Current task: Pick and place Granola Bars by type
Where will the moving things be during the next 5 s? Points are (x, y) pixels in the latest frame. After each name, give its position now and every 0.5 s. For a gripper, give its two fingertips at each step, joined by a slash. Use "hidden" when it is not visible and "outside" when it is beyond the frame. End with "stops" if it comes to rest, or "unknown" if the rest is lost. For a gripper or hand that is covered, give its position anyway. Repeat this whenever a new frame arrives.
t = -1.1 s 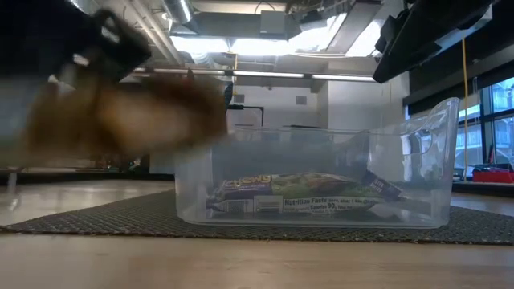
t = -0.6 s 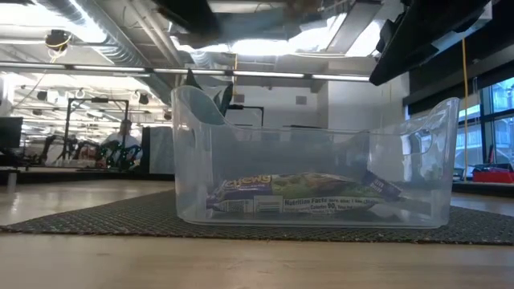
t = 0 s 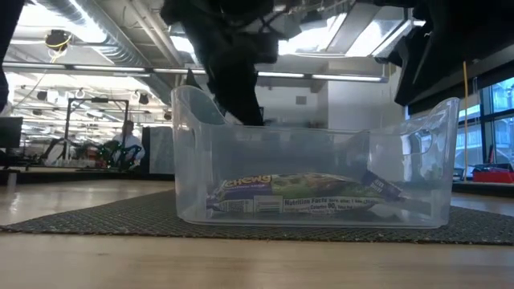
robot's left gripper: (259, 130)/(261, 128) (257, 148)/(260, 147) (254, 148)/(255, 146) (236, 79)/(232, 69) (176, 53)/(168, 37) (151, 69)/(140, 54) (140, 67)/(130, 52) (138, 72)/(130, 58) (145, 91)/(145, 84) (145, 98)/(146, 89) (137, 92)/(143, 84)
robot's right gripper: (420, 89)/(402, 103) (421, 90)/(403, 104) (423, 91)/(402, 104) (430, 71)/(411, 89) (411, 52)/(395, 74) (419, 47)/(400, 68) (437, 38)/(414, 58) (422, 63)/(407, 77) (400, 77)/(394, 85) stops

